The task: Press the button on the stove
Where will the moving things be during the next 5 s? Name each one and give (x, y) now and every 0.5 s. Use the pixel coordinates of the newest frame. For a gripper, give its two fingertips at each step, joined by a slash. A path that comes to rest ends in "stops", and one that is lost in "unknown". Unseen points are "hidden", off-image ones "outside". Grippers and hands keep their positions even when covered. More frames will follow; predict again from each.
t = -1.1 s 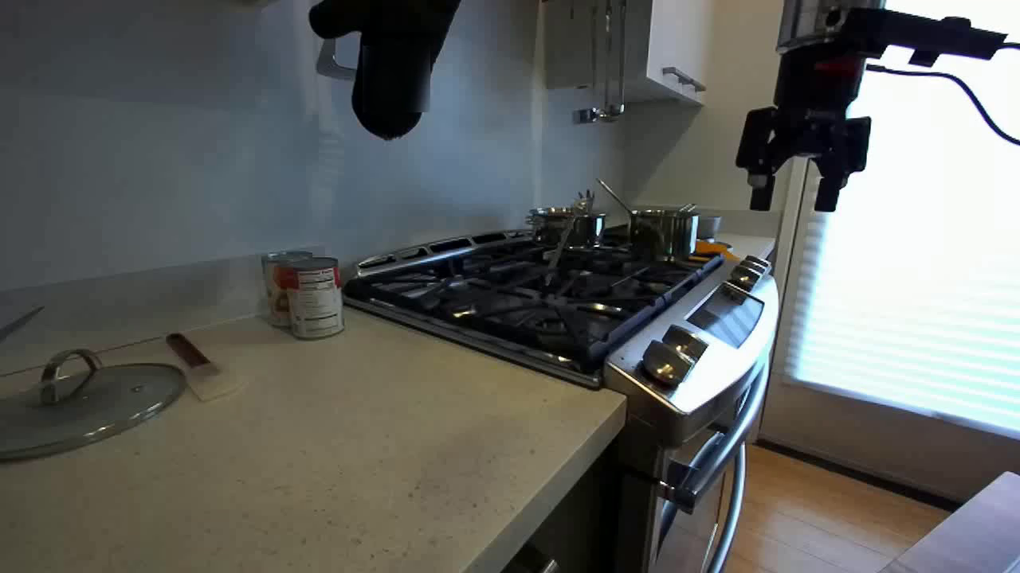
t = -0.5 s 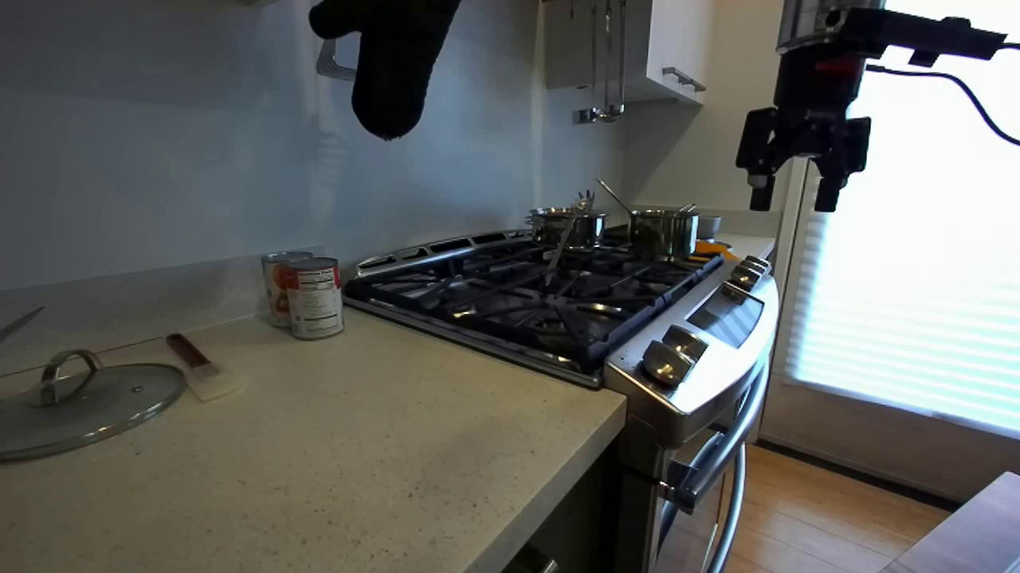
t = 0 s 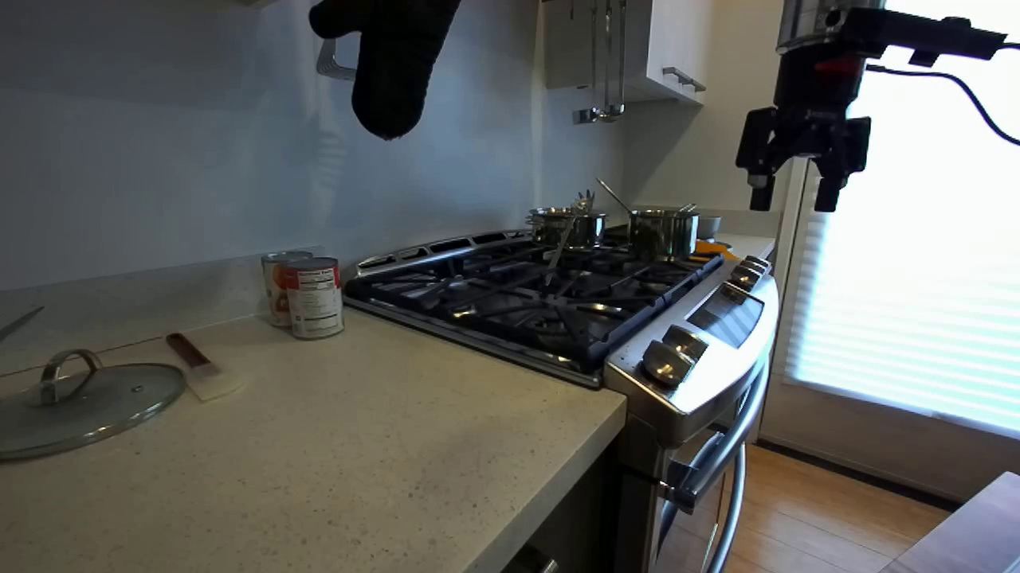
gripper: (820, 214)/(761, 214) (812, 211)/(751, 210) (791, 207)/(727, 201) (817, 228)/(753, 220) (806, 251)/(777, 245) (782, 272)/(782, 272) (775, 287)/(774, 287) (774, 285)/(774, 285) (776, 294)/(776, 294) (772, 303)/(772, 303) (760, 304)/(759, 304)

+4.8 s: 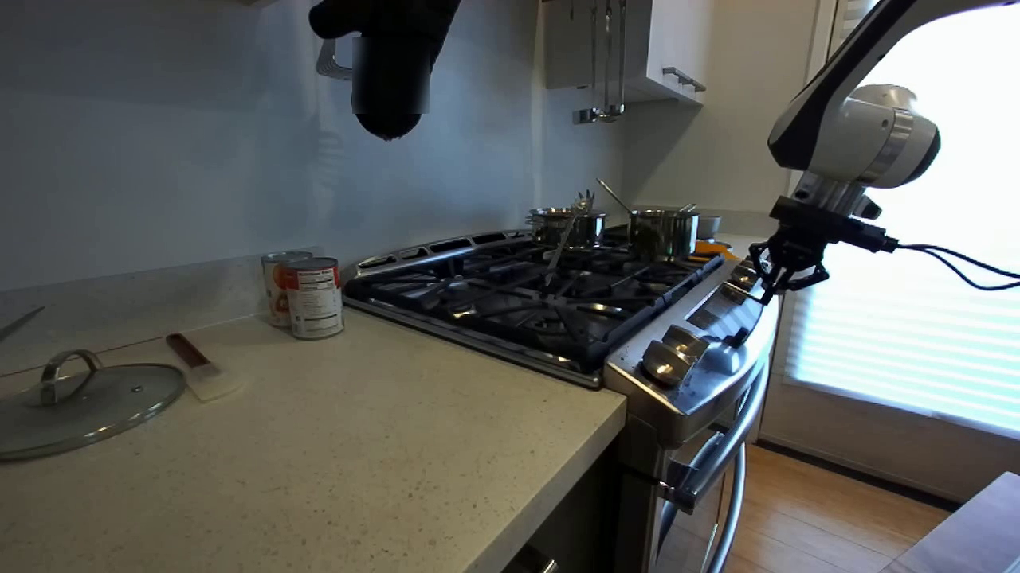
gripper: (764, 304)/(764, 304) (758, 307)/(757, 307) (756, 310)/(756, 310) (754, 313)/(754, 313) (753, 315)/(752, 315) (752, 314)/(752, 314) (746, 281)/(746, 280) (759, 262)/(759, 261) (767, 263)/(766, 263) (810, 250)/(777, 244) (848, 223)/(797, 219)

